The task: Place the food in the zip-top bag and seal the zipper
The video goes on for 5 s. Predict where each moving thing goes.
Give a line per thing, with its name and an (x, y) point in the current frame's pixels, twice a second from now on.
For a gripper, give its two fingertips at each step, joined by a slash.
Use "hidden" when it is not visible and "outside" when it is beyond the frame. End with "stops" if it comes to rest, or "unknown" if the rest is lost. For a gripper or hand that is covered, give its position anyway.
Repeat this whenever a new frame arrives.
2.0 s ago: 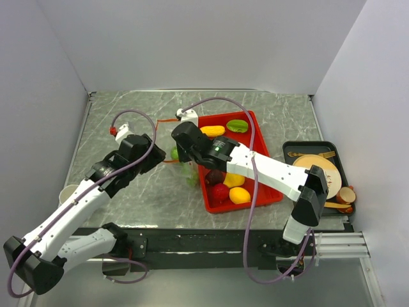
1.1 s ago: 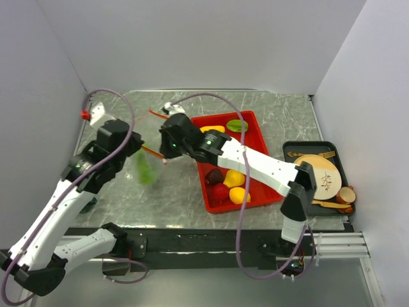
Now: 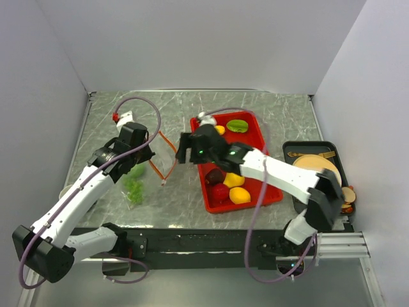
yellow pear: (234, 178) (234, 178) (234, 179) (233, 179) (234, 179) (237, 160) (207, 154) (177, 162) (163, 164) (150, 178) (150, 178)
robot's left gripper: (149, 151)/(149, 151) (156, 154)/(156, 154) (158, 157)/(158, 157) (158, 157)/(158, 157) (158, 157)/(158, 157) (156, 157)/(156, 157) (158, 158)/(158, 158) (157, 158)/(157, 158) (151, 157)/(151, 157) stops
robot's right gripper: (177, 156)/(195, 155) (223, 162)/(242, 165) (229, 170)/(248, 174) (227, 173)/(242, 177) (229, 173)/(244, 177) (234, 154)/(250, 158) (203, 145)/(219, 147) (169, 155)/(184, 154) (155, 157)/(172, 154) (163, 155)/(183, 152) (214, 166)/(234, 168)

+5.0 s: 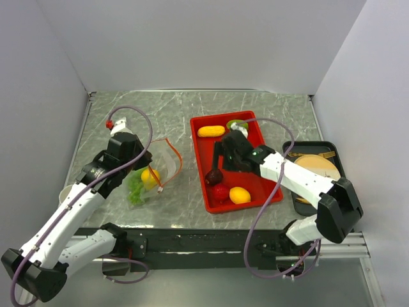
yellow lemon: (240, 196) (240, 196) (240, 196) (240, 196) (244, 191) (240, 179) (200, 155) (171, 163) (165, 169) stops
robot's right gripper: (213, 165)/(234, 167) (229, 180)/(249, 184) (232, 193)/(252, 197) (232, 192)/(249, 196) (238, 185)/(255, 189) (232, 173)/(249, 178) (191, 146)/(207, 148) (162, 159)/(177, 161) (154, 165)/(171, 166) (186, 144)/(206, 146) (216, 185)/(236, 187)

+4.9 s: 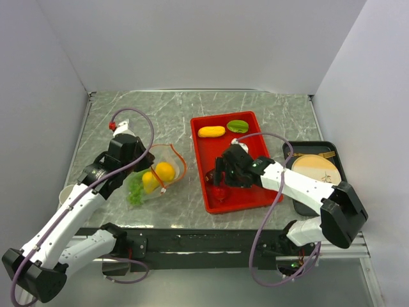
red pomegranate: (220, 191) (219, 191) (219, 191) (220, 190) (223, 184) (222, 172) (211, 156) (192, 163) (172, 162) (163, 166) (151, 191)
robot's right gripper: (215, 183)/(235, 185) (212, 185)/(231, 187) (211, 188)/(227, 190) (214, 189)/(225, 191) (218, 183)/(230, 185) (218, 165)/(231, 166) (205, 151)/(218, 153) (187, 161)/(199, 162) (165, 158)/(176, 158) (155, 165)/(170, 163) (163, 164)/(181, 161)

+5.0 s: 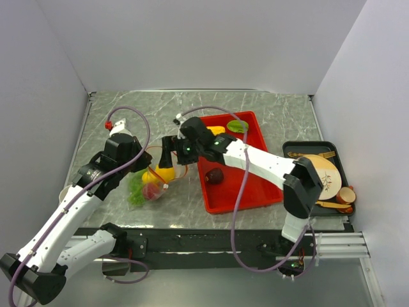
dark purple fruit: (214, 176) (214, 176) (214, 176) (214, 176) (213, 176) (212, 175) (211, 175) (198, 166) (185, 157) (170, 167) (160, 179)
robot's right gripper: (160, 165)/(178, 162) (207, 146)/(227, 151) (215, 155)/(233, 162) (210, 164)/(228, 173) (205, 164)/(222, 173) (207, 169)/(224, 177) (206, 173)/(221, 181) (209, 170)/(222, 176) (182, 153)/(194, 156) (162, 169)/(175, 168) (162, 168)/(180, 166)

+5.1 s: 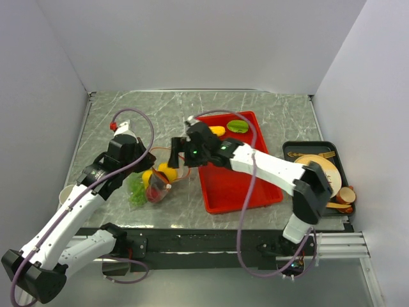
yellow corn cob: (211, 131) (211, 131) (211, 131) (211, 130) (212, 131) (215, 135) (217, 150) (194, 162) (181, 170) (174, 174) (166, 164)
robot's right gripper: (169, 164)/(189, 163) (220, 136)/(237, 146) (210, 119)/(222, 133) (206, 122)/(219, 136) (207, 126)/(218, 136) (211, 134)/(219, 140) (213, 147)/(222, 151) (188, 164)/(198, 163) (176, 176)/(184, 172) (169, 179)/(178, 175) (163, 172)/(172, 167)

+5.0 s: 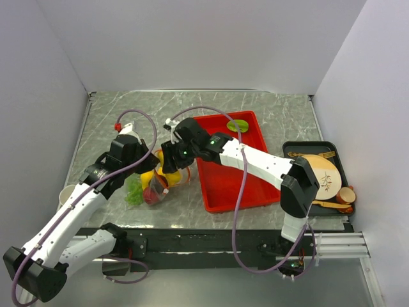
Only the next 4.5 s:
green grape bunch: (134, 193) (134, 193) (136, 190) (138, 188) stops
round green fruit: (140, 173) (140, 173) (144, 169) (149, 164) (152, 160) stops
yellow pear: (148, 180) (148, 180) (151, 178) (153, 176) (155, 174) stops
yellow corn cob: (166, 164) (161, 163) (156, 164) (151, 166) (146, 168) (144, 172) (142, 175) stops
robot's left gripper: (158, 160)/(158, 160) (158, 160)/(158, 160) (153, 157)/(153, 157) (149, 151)/(149, 151) (148, 153)/(148, 153) (149, 153)/(149, 153) stops
robot's right gripper: (163, 172)/(172, 167) (159, 173)/(167, 170) (150, 173)/(159, 171) (142, 173)/(154, 171) (150, 165)/(153, 163) (168, 150)/(185, 146) (230, 127)/(248, 137) (234, 115)/(249, 128) (233, 120)/(248, 132) (233, 123)/(247, 134)

